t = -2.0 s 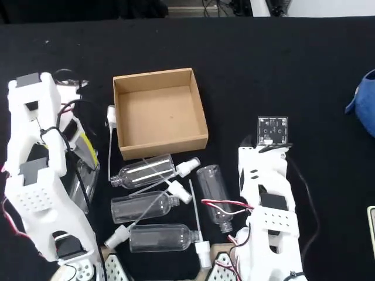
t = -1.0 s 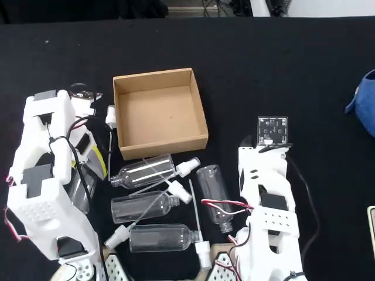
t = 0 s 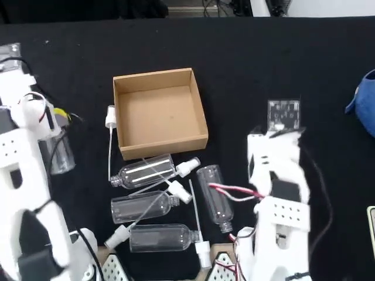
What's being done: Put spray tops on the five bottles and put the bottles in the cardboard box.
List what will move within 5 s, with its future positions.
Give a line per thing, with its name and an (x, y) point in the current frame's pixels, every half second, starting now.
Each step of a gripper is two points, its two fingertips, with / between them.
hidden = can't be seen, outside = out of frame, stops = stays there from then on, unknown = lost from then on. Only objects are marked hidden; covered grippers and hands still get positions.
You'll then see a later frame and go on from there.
clear plastic bottle: (56, 145) (60, 144) (52, 152) stops
white spray top: (173, 175) (173, 175) (173, 175) (173, 175) (173, 175) (173, 173) (173, 172) (178, 169) (212, 166) (245, 163) (259, 161)
white spray top: (171, 184) (171, 184) (171, 184) (171, 184) (171, 184) (171, 185) (174, 183) (189, 174) (238, 174) (288, 173) (306, 174)
white spray top: (200, 235) (200, 235) (200, 235) (200, 235) (200, 235) (200, 236) (198, 239) (193, 239) stops
left gripper: (46, 124)/(67, 119) (45, 129)/(69, 119) (30, 139)/(49, 125) stops
right gripper: (255, 127)/(261, 127) (221, 153)/(231, 148) (186, 183)/(198, 170) (178, 191)/(191, 176) (176, 197)/(189, 180) (174, 201)/(187, 185) (178, 196)/(186, 186) (193, 184)/(200, 178) (239, 181)/(246, 178) (284, 177)/(293, 178) (302, 176)/(312, 178)

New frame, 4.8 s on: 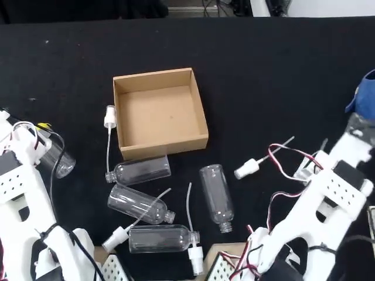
clear plastic bottle: (52, 152) (52, 152) (52, 152) (52, 152) (52, 152) (52, 152) (52, 152) (52, 152) (56, 145) (79, 139) (105, 131)
white spray top: (259, 162) (259, 161) (259, 161) (260, 161) (261, 162) (262, 162) (264, 162) (265, 163) (256, 98) (214, 58) (182, 43)
white spray top: (309, 173) (301, 175) (295, 177) (295, 177) (295, 177) (295, 177) (295, 177) (296, 177) (302, 179) (308, 182) (310, 183)
left gripper: (31, 140)/(50, 126) (31, 140)/(50, 126) (31, 140)/(50, 126) (31, 140)/(50, 126) (31, 140)/(50, 126) (31, 140)/(50, 126) (31, 140)/(50, 126) (31, 140)/(50, 126) (35, 133)/(59, 121) (57, 126)/(89, 121) (85, 119)/(119, 120)
right gripper: (301, 176)/(311, 180) (304, 178)/(314, 174) (302, 179)/(312, 169) (285, 179)/(291, 165) (267, 179)/(269, 160) (253, 177)/(252, 157) (253, 172)/(253, 156) (253, 166)/(253, 156) (248, 90)/(258, 87) (206, 43)/(223, 42) (176, 23)/(196, 22)

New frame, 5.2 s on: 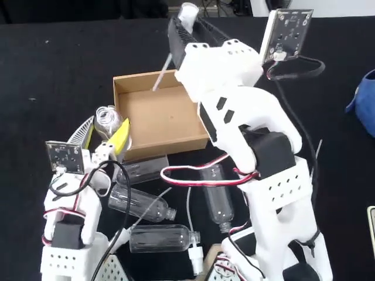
clear plastic bottle: (113, 128) (113, 127) (113, 128) (123, 127) (139, 126) (139, 126) (139, 126) (125, 124) (119, 124) stops
white spray top: (178, 38) (152, 36) (133, 58) (138, 82) (151, 96) (143, 97) (129, 110) (114, 112) (109, 111) stops
left gripper: (94, 116)/(128, 118) (94, 112)/(129, 114) (95, 113)/(129, 116) (107, 111)/(141, 116) (125, 110)/(158, 119) (125, 110)/(159, 119) (125, 111)/(159, 118) (106, 111)/(143, 113) (98, 111)/(136, 111) stops
right gripper: (174, 18)/(195, 16) (147, 16)/(170, 15) (126, 42)/(150, 36) (131, 70)/(156, 60) (144, 87)/(168, 77) (135, 89)/(154, 78) (125, 102)/(149, 80) (193, 82)/(207, 78) (204, 107)/(220, 104) (198, 118)/(214, 115) (201, 123)/(211, 121)

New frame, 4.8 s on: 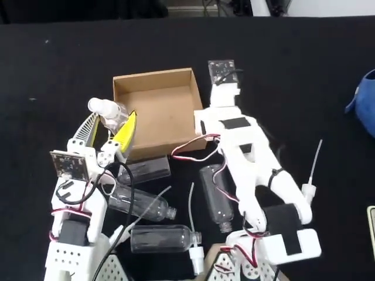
cardboard box: (160, 114) (162, 114) (164, 114) (167, 114) stops
clear plastic bottle: (119, 124) (119, 124) (120, 121) (121, 119) (128, 107) (138, 92) (141, 83) (137, 83) (138, 85) stops
white spray top: (108, 111) (107, 111) (108, 109) (109, 106) (119, 93) (132, 77) (137, 67) (133, 67) (134, 69) (136, 70) (137, 71)
left gripper: (98, 111)/(135, 111) (97, 112)/(135, 110) (97, 110)/(135, 109) (97, 108)/(134, 108) (108, 96)/(143, 97) (121, 81)/(154, 83) (127, 73)/(157, 74) (124, 73)/(152, 74) (125, 73)/(153, 75) (125, 74)/(157, 75) (124, 74)/(163, 77)
right gripper: (199, 121)/(211, 118) (203, 126)/(211, 125) (204, 127)/(213, 126) (205, 129)/(214, 127) (215, 126)/(224, 125) (228, 122)/(236, 122) (236, 120)/(244, 120) stops

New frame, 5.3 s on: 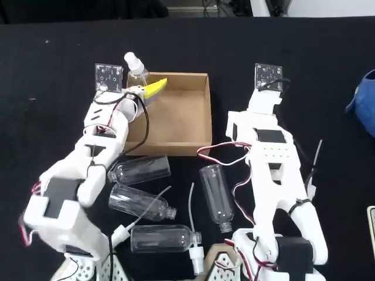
clear plastic bottle: (141, 203) (141, 203) (141, 203) (141, 203) (141, 203) (141, 203) (141, 203) (141, 203) (140, 203) (133, 204) (126, 205)
clear plastic bottle: (164, 238) (164, 238) (164, 238) (164, 238) (164, 238) (164, 238) (164, 238) (164, 239) (165, 240) (168, 245) (170, 253)
left gripper: (124, 74)/(167, 79) (105, 94)/(151, 98) (103, 104)/(145, 106) (101, 114)/(139, 114) (98, 124)/(132, 122) (117, 179)/(128, 214) (147, 192)/(146, 230) (156, 192)/(157, 229) (153, 194)/(155, 235) (151, 192)/(153, 230) (148, 190)/(150, 225)
right gripper: (236, 120)/(244, 120) (236, 120)/(244, 120) (236, 120)/(244, 120) (236, 120)/(244, 120) (236, 120)/(244, 120) (254, 118)/(262, 119) (298, 136)/(306, 138) (317, 154)/(325, 158) (321, 167)/(329, 171) stops

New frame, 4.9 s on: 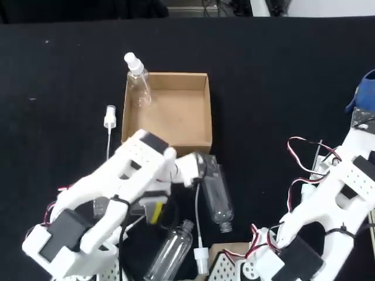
clear plastic bottle: (126, 205) (126, 205) (122, 202) (104, 187) (79, 176) (65, 160) (67, 159) (72, 162) (74, 164) stops
white spray top: (310, 183) (310, 183) (310, 183) (310, 183) (310, 183) hidden hidden (305, 183) (279, 172) (282, 166) (283, 166)
left gripper: (149, 190)/(152, 224) (143, 191)/(143, 229) (137, 188)/(137, 221) (120, 173)/(126, 201) (92, 160)/(112, 181) (61, 150)/(88, 151) (57, 151)/(84, 145) (59, 156)/(85, 146) stops
right gripper: (321, 167)/(329, 171) (321, 167)/(329, 171) (321, 167)/(329, 171) (318, 166)/(327, 170) (312, 161)/(323, 166) (305, 172)/(322, 176) (301, 181)/(317, 184) (298, 188)/(311, 191) (272, 176)/(284, 178) (274, 181)/(284, 174) (275, 191)/(285, 178)

